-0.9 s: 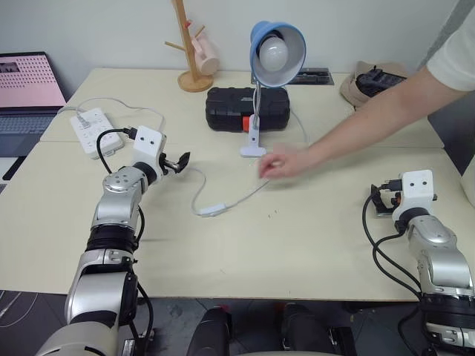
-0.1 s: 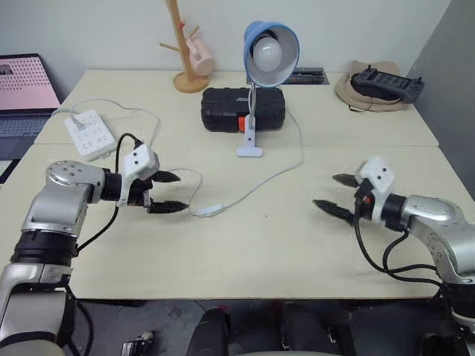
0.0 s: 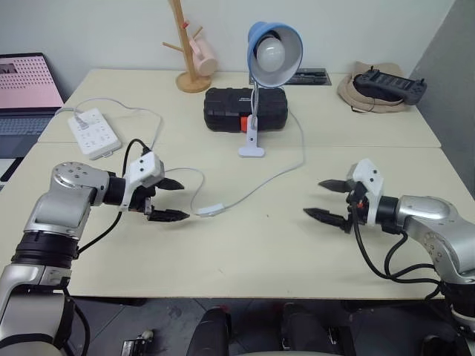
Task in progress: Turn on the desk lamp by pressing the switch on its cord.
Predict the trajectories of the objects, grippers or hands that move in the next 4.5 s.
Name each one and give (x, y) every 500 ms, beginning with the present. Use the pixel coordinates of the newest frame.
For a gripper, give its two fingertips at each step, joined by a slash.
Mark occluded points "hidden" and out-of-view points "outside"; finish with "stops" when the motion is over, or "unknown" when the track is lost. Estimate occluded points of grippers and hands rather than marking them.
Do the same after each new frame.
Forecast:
white inline cord switch: (213, 210) (213, 210) (213, 210) (228, 199) (259, 186) (269, 184) (272, 182) (273, 177) (270, 177) (251, 196)
left gripper: (185, 188)/(190, 216) (204, 197)/(205, 226) (204, 205)/(204, 216) (218, 198)/(220, 206) (252, 194)/(253, 198) (263, 194)/(263, 196) (266, 192)/(267, 194) (266, 188)/(267, 190) (264, 188)/(264, 190) (242, 197)/(243, 204)
right gripper: (318, 184)/(303, 210) (298, 199)/(289, 229) (302, 197)/(291, 226) (305, 199)/(294, 227) (286, 200)/(278, 207) (274, 185)/(270, 188) (268, 177)/(266, 179) (268, 178)/(266, 180) (274, 183)/(272, 185) (310, 198)/(297, 215)

